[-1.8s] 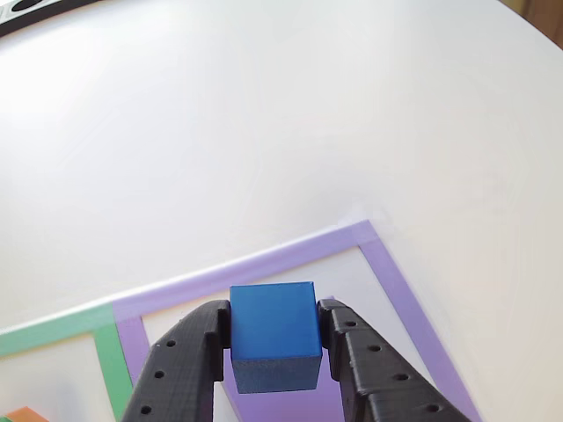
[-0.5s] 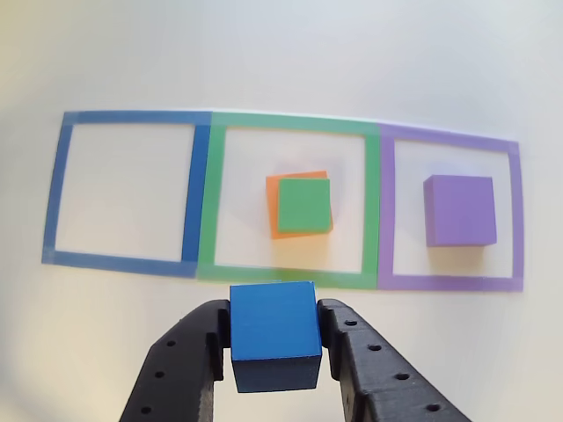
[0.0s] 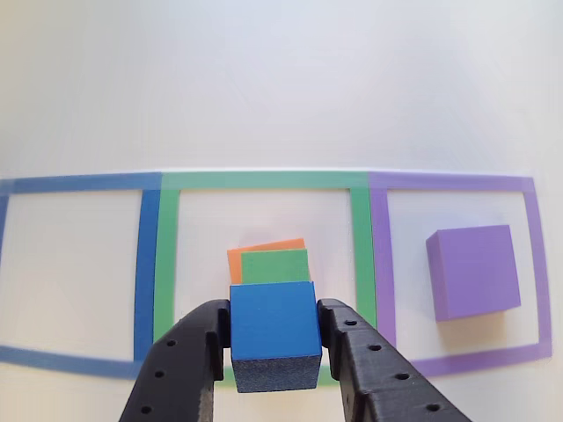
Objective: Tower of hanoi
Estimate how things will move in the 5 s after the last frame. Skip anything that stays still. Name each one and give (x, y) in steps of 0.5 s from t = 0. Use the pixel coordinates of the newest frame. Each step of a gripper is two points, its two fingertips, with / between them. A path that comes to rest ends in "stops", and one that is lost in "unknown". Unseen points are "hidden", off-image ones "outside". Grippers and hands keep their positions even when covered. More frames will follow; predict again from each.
small blue cube: (275, 337) (275, 337) (275, 337) (275, 337) (275, 337) (274, 337) (260, 338) (229, 337) (198, 337) (123, 340) (48, 344)
large purple block: (473, 273) (498, 336) (502, 335) (507, 342) (512, 345) (517, 339) (494, 328) (434, 311) (375, 295) (290, 269) (206, 244)
black robot gripper: (227, 306)/(320, 305) (227, 306)/(320, 305) (227, 306)/(320, 305) (227, 306)/(320, 305) (227, 306)/(320, 305) (219, 306)/(320, 305) (214, 305)/(320, 305) (236, 306)/(320, 305) (257, 307)/(320, 305) (234, 306)/(320, 305) (212, 305)/(320, 305)

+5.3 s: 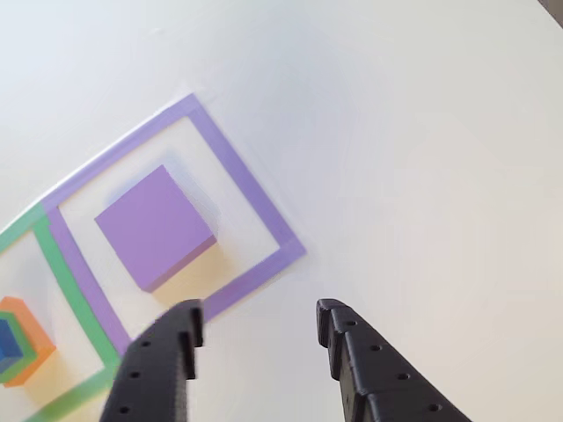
large purple block: (156, 229) (157, 299) (154, 347) (129, 351) (89, 348) (89, 354) (92, 359) (97, 361) (106, 358) (118, 351) (130, 344)
black robot gripper: (198, 305)/(320, 305) (82, 323)/(320, 305) (8, 339)/(320, 305) (0, 347)/(320, 305) (0, 347)/(320, 305) (0, 347)/(320, 305) (0, 347)/(320, 305) (0, 347)/(320, 305) (2, 345)/(320, 305) (4, 341)/(320, 305) (7, 337)/(320, 305)

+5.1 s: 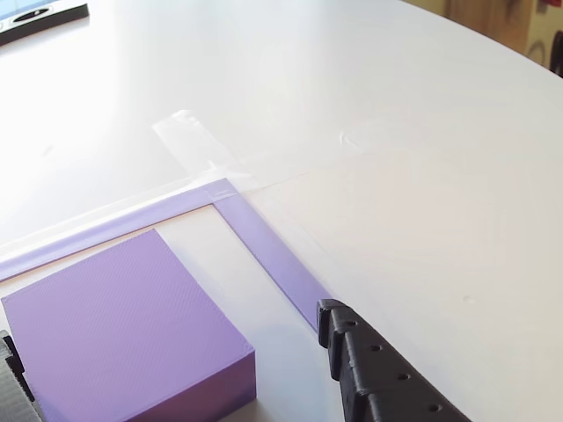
small blue cube: hidden hidden hidden hidden hidden hidden hidden (414, 270) (508, 336) (555, 377) hidden
large purple block: (132, 343) (195, 335) (221, 331) (222, 328) stops
black robot gripper: (7, 336)/(320, 305) (74, 319)/(320, 305) (103, 312)/(321, 305) (107, 311)/(322, 305) stops

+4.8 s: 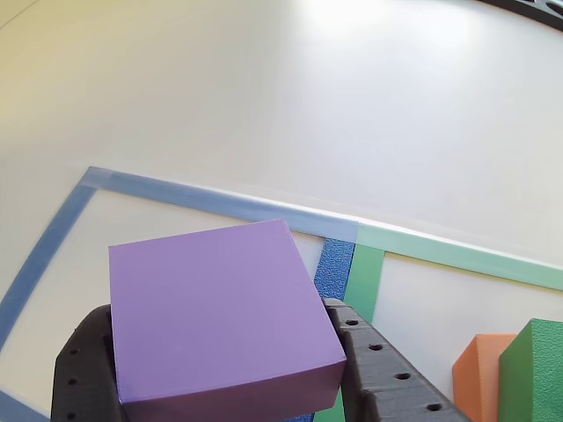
small blue cube: hidden hidden hidden hidden hidden hidden hidden hidden hidden (282, 184) (259, 206)
large purple block: (223, 325) (223, 325) (223, 325) (222, 334) (220, 343) (233, 378) (250, 420) (229, 397) (164, 284) (104, 194) (58, 231)
black robot gripper: (111, 310)/(323, 305) (111, 310)/(323, 305) (111, 310)/(323, 305) (96, 313)/(322, 305) (81, 315)/(321, 305) (75, 316)/(320, 305) (109, 314)/(320, 305) (248, 306)/(320, 305) (266, 308)/(320, 305) (278, 309)/(320, 305) (200, 309)/(320, 305)

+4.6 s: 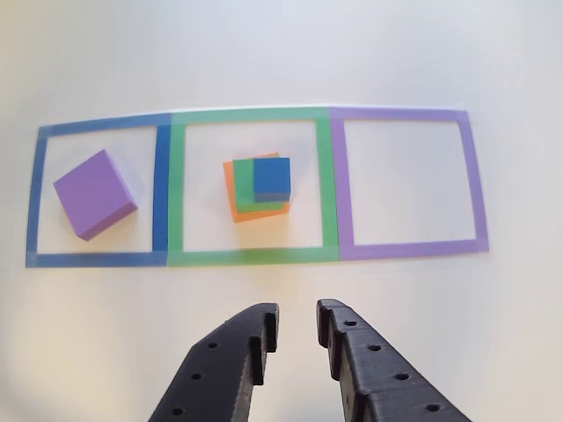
small blue cube: (272, 179) (256, 213) (239, 252) (219, 281) (217, 288) (247, 304) (271, 322) (272, 337) (271, 329) (272, 338) (275, 339)
large purple block: (95, 194) (49, 240) (14, 288) (2, 330) (2, 348) (2, 350) (3, 354) (3, 364) (3, 360) (3, 368) (3, 369)
black robot gripper: (275, 309)/(320, 305) (181, 309)/(320, 305) (98, 313)/(320, 305) (58, 320)/(320, 305) (58, 320)/(320, 305) (58, 320)/(320, 305) (61, 319)/(320, 305) (77, 316)/(320, 305) (106, 312)/(320, 305) (153, 307)/(320, 305) (208, 305)/(320, 305)

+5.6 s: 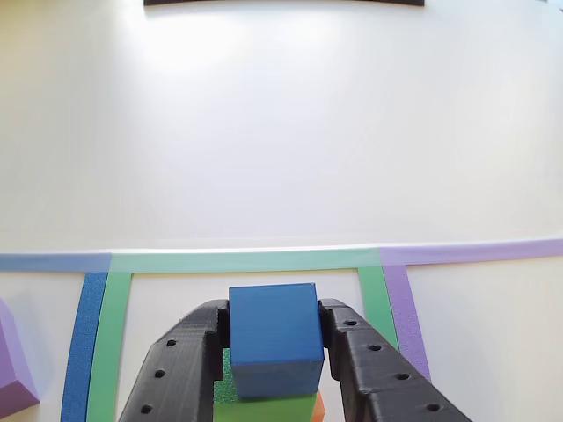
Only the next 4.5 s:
small blue cube: (275, 339) (275, 339) (275, 339) (275, 339) (275, 339) (275, 339) (275, 339) (275, 339) (274, 338) (270, 350)
large purple block: (3, 365) (64, 416) (125, 285) (196, 174) (247, 220) (277, 342) (276, 381) (269, 354) (262, 368) (259, 385)
black robot gripper: (226, 306)/(321, 305) (226, 306)/(321, 305) (226, 306)/(321, 305) (226, 306)/(321, 305) (226, 306)/(321, 305) (226, 306)/(321, 305) (226, 306)/(321, 305) (226, 306)/(321, 305) (223, 306)/(320, 305) (152, 309)/(320, 305)

